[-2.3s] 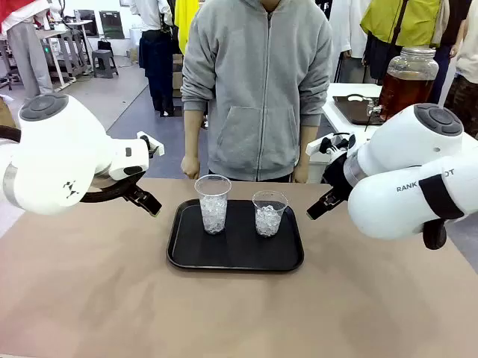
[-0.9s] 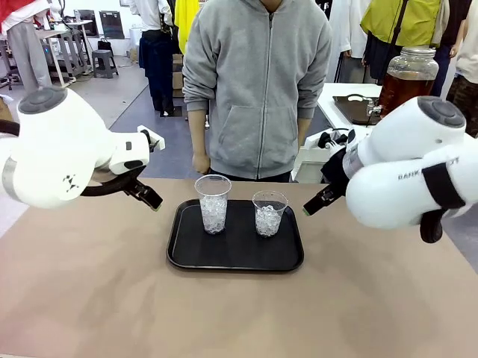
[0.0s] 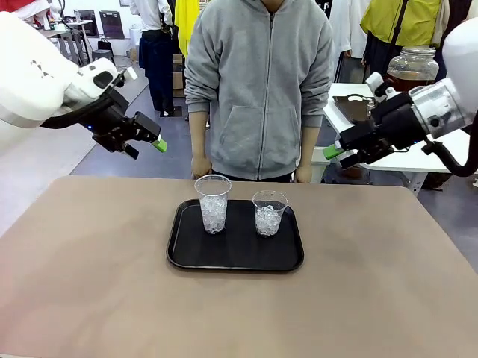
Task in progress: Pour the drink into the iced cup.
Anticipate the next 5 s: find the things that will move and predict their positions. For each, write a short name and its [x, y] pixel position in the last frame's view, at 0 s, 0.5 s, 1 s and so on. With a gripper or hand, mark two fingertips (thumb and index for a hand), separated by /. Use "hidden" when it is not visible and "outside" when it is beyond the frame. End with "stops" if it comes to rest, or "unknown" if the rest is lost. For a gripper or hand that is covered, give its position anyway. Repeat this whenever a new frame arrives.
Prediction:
hand on the right: [296, 180]/[300, 183] [293, 180]/[298, 183] [292, 180]/[297, 183] [291, 179]/[297, 183] [292, 179]/[297, 183] [292, 180]/[297, 183] [305, 180]/[311, 182] [267, 146]/[265, 147] [238, 152]/[224, 169] [234, 156]/[217, 177] [234, 155]/[218, 176]
robot's left gripper: [164, 148]/[138, 154] [164, 150]/[143, 165] [164, 152]/[142, 166] [148, 135]/[135, 160] [143, 142]/[139, 172] [138, 141]/[139, 173] stops
robot's right gripper: [341, 167]/[323, 156] [342, 176]/[331, 160] [345, 178]/[334, 162] [343, 174]/[339, 148] [342, 176]/[345, 144] [339, 181]/[341, 149] stops

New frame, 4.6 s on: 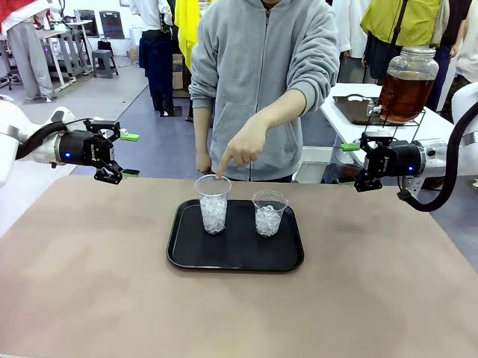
hand on the left: [210, 172]/[205, 175] [203, 174]/[198, 176] [196, 176]/[191, 178] [189, 177]/[183, 180] [184, 178]/[179, 182] stops
robot's left gripper: [139, 141]/[140, 173] [139, 143]/[142, 169] [143, 165]/[149, 176] [143, 164]/[148, 175] [152, 181]/[158, 174] [167, 189]/[169, 175] [168, 192]/[170, 178] [171, 198]/[173, 183] [180, 206]/[183, 188] [189, 210]/[192, 192] [197, 210]/[199, 192]

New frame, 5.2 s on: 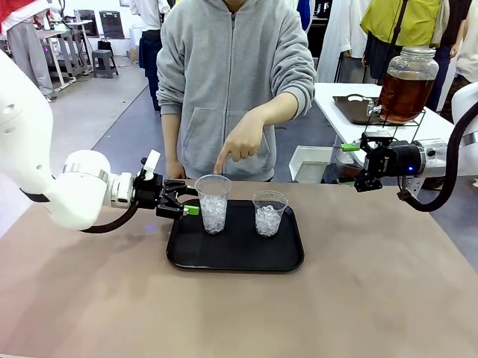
tall clear plastic cup with ice: [214, 204] [214, 204] [214, 204] [214, 204] [214, 204] [214, 204] [215, 202] [222, 161] [223, 156] stops
hand on the left: [184, 177]/[179, 181] [185, 177]/[179, 181] [185, 177]/[179, 181] [185, 177]/[179, 181] [185, 177]/[179, 181] [186, 177]/[180, 181] [186, 177]/[180, 181] [188, 177]/[182, 179] [188, 177]/[183, 179] [189, 177]/[183, 179] [194, 172]/[188, 174]
hand on the right: [230, 155]/[216, 174] [230, 155]/[216, 175] [230, 156]/[215, 175] [231, 150]/[219, 164] [245, 135]/[243, 128] [273, 167]/[276, 170] [281, 180]/[286, 183] [284, 181]/[289, 184] [274, 160]/[268, 159] [245, 131]/[233, 124] [215, 131]/[232, 141]
robot's left gripper: [199, 211]/[201, 193] [204, 212]/[206, 194] [209, 215]/[212, 196] [216, 215]/[217, 197] [219, 215]/[220, 197] [225, 217]/[225, 202] [226, 211]/[226, 200] [232, 169]/[231, 161] [234, 160]/[232, 153] stops

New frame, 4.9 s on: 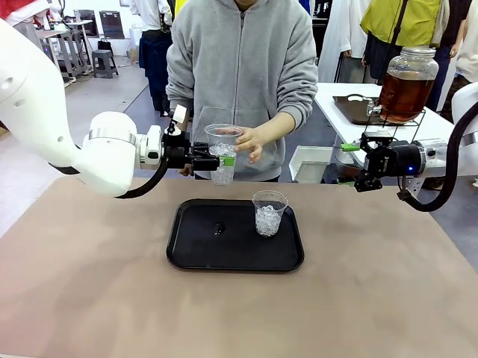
tall clear plastic cup with ice: [223, 154] [223, 154] [223, 154] [223, 154] [223, 152] [223, 150] [224, 150] [224, 150] [225, 151] [265, 143] [315, 133]
hand on the left: [193, 175]/[187, 176] [199, 164]/[194, 168] [208, 161]/[203, 166] [207, 162]/[202, 166] [207, 162]/[202, 166] [207, 163]/[202, 166] [204, 165]/[199, 168] [201, 168]/[195, 170] [198, 170]/[192, 173] [247, 154]/[244, 153] [310, 132]/[310, 129]
hand on the right: [216, 131]/[235, 141] [214, 132]/[222, 142] [215, 133]/[220, 141] [214, 132]/[220, 141] [214, 130]/[220, 138] [214, 128]/[220, 136] [215, 128]/[221, 137] [215, 128]/[222, 138] [216, 129]/[223, 139] [257, 124]/[266, 132] [309, 118]/[319, 124]
robot's left gripper: [234, 162]/[232, 154] [234, 162]/[232, 154] [234, 162]/[232, 154] [234, 161]/[232, 154] [234, 161]/[232, 153] [218, 170]/[217, 158] [186, 186]/[189, 172] [155, 199]/[160, 181] stops

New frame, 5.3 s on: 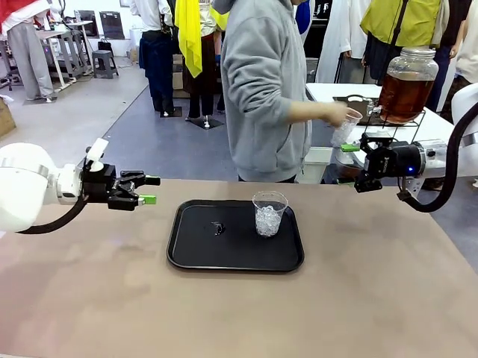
tall clear plastic cup with ice: [345, 128] [347, 127] [350, 127] [352, 126] [354, 126] [357, 125] [360, 123] stops
hand on the left: [348, 119]/[350, 114] [351, 111]/[351, 109] [353, 103]/[353, 104] [356, 95]/[355, 99] [369, 96]/[371, 96] [376, 98]/[379, 95] [373, 100]/[378, 98] [374, 101]/[379, 99] stops
hand on the right: [341, 114]/[351, 119] [344, 113]/[354, 119] [348, 111]/[356, 118] [351, 110]/[358, 118] [353, 108]/[362, 116] [356, 107]/[365, 113] stops

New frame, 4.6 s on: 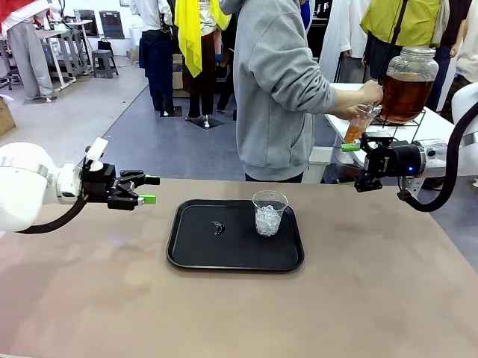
tall clear plastic cup with ice: [361, 123] [361, 123] [360, 123] [353, 126] [347, 128] [340, 108] [352, 86] [361, 90] [364, 92] stops
hand on the left: [375, 102]/[380, 101] [375, 102]/[380, 101] [374, 103]/[379, 101] [377, 103]/[382, 100] [380, 104]/[385, 99] [348, 138]/[347, 142] [317, 167]/[314, 174] [287, 182]/[282, 188] [281, 184]/[275, 190] [277, 184]/[271, 190] [272, 184]/[266, 191]
hand on the right: [358, 107]/[367, 111] [358, 107]/[367, 112] [357, 108]/[365, 113] [350, 111]/[359, 114] [344, 115]/[353, 116] [344, 100]/[349, 95] [356, 79]/[360, 75] [365, 84]/[367, 79] [365, 86]/[364, 79] outside outside

